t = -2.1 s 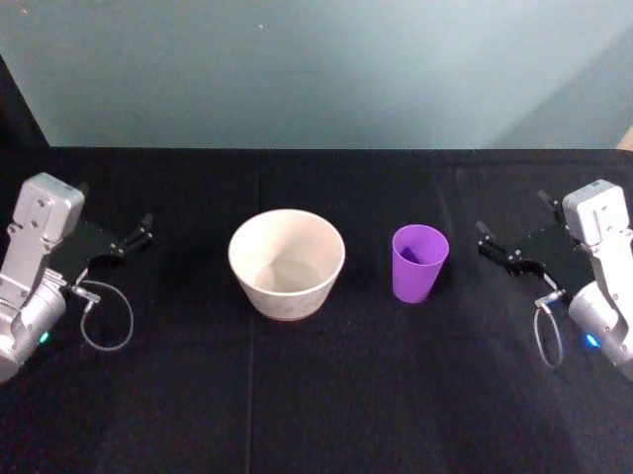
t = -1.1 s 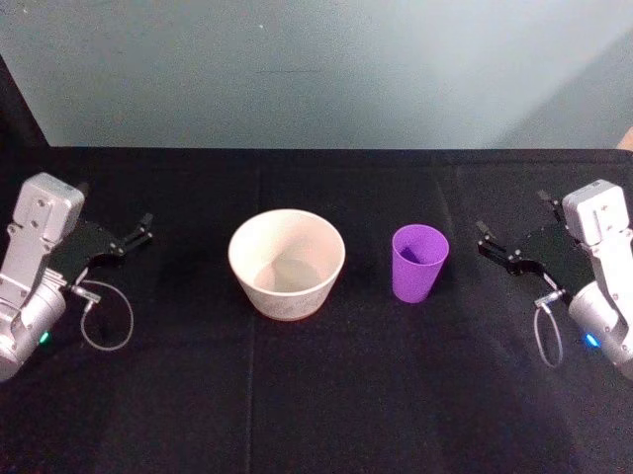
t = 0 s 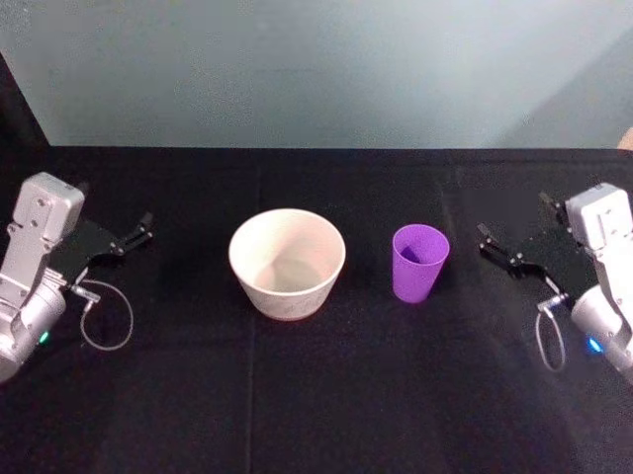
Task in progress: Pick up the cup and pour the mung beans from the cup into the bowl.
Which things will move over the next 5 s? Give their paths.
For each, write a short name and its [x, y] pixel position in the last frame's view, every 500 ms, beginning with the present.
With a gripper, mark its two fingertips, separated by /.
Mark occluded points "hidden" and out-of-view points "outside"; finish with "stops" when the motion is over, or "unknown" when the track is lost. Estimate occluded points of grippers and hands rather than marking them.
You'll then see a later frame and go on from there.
purple plastic cup: [418, 263] [418, 263] [418, 263] [418, 263] [418, 263] [417, 263] [416, 263] [418, 249] [424, 215] [426, 201] [425, 200]
robot's right gripper: [493, 233]/[551, 203] [486, 270]/[543, 239] [446, 304]/[498, 268] [417, 289]/[465, 254] [404, 278]/[451, 244] [398, 276]/[444, 242] [400, 272]/[436, 246] [408, 264]/[442, 241] [416, 220]/[451, 200] [413, 204]/[448, 184] [414, 203]/[449, 184]

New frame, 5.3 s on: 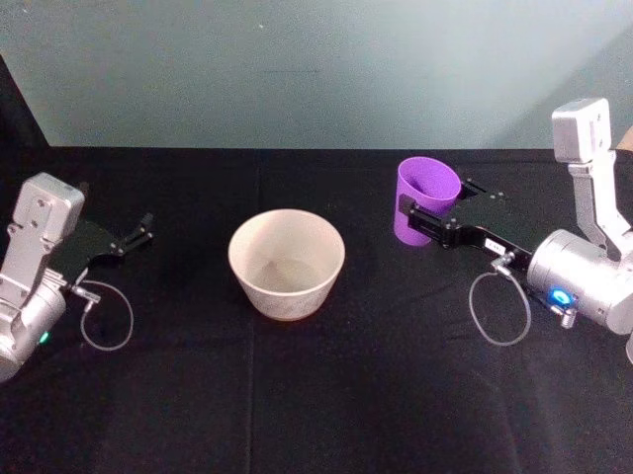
purple plastic cup: [424, 199] [424, 199] [424, 199] [424, 199] [424, 199] [424, 199] [424, 199] [424, 199] [424, 199] [423, 198] [396, 192]
robot's right gripper: [415, 203]/[450, 184] [415, 203]/[450, 183] [415, 203]/[450, 183] [415, 203]/[450, 183] [415, 203]/[450, 183] [415, 203]/[450, 183] [415, 203]/[450, 183] [415, 203]/[450, 183] [415, 203]/[450, 183] [412, 203]/[448, 181] [396, 202]/[432, 170]

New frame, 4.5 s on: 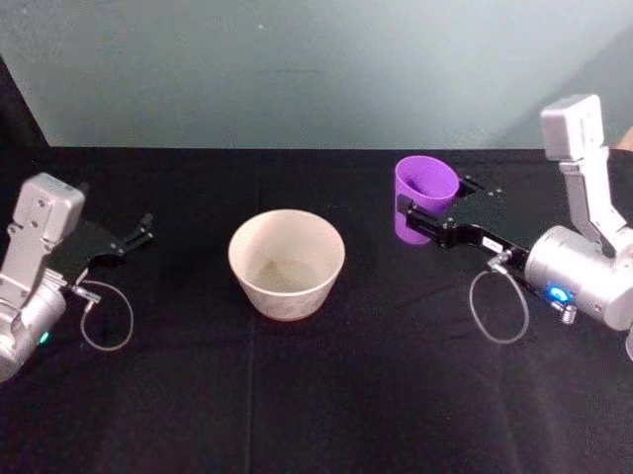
purple plastic cup: [423, 198] [396, 192] [369, 187] [349, 187] [334, 192] [324, 199] [317, 204] [313, 205] stops
mung beans: hidden hidden hidden hidden [342, 197] [327, 208] [315, 215] [306, 222] [301, 228] [296, 236] [293, 245]
robot's right gripper: [412, 203]/[448, 181] [396, 202]/[432, 170] [366, 210]/[393, 166] [347, 217]/[364, 169] [333, 218]/[340, 171] [324, 224]/[322, 179] [316, 232]/[308, 189] [317, 233]/[306, 192] stops

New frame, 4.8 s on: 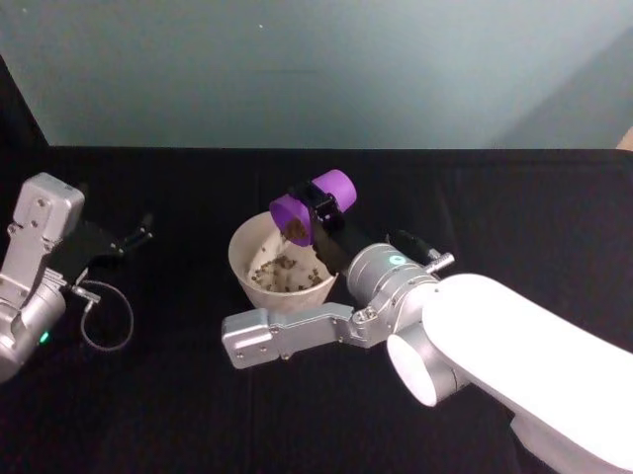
purple plastic cup: [312, 206] [311, 206] [311, 206] [312, 206] [312, 206] [312, 204] [312, 203] [313, 203] [313, 200] [324, 193] [354, 180]
mung beans: [294, 242] [291, 251] [289, 259] [288, 262] [288, 265] [287, 267] [287, 270] stops
robot's right gripper: [316, 235]/[303, 195] [316, 234]/[302, 195] [315, 235]/[301, 196] [317, 235]/[303, 195] [318, 234]/[303, 195] [317, 233]/[301, 195] [319, 232]/[299, 196] [321, 232]/[299, 198] [325, 227]/[299, 196] [325, 225]/[298, 195] [347, 202]/[332, 164]

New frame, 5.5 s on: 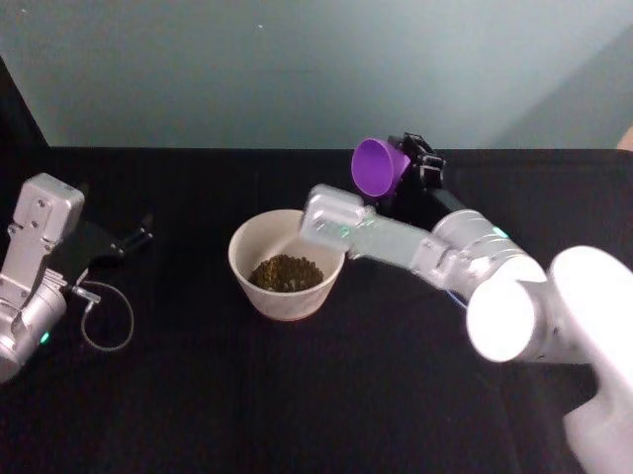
purple plastic cup: [384, 168] [397, 172] [408, 168] [408, 168] [408, 191] [403, 207] [399, 218] [395, 229] [392, 238] stops
robot's right gripper: [385, 192]/[403, 147] [390, 188]/[426, 154] [398, 177]/[437, 150] [398, 176]/[438, 149] [397, 198]/[434, 174] [392, 213]/[427, 193] [384, 231]/[416, 214] [378, 239]/[419, 218] [392, 195]/[444, 169] [464, 163]/[521, 143] [463, 215]/[518, 195]

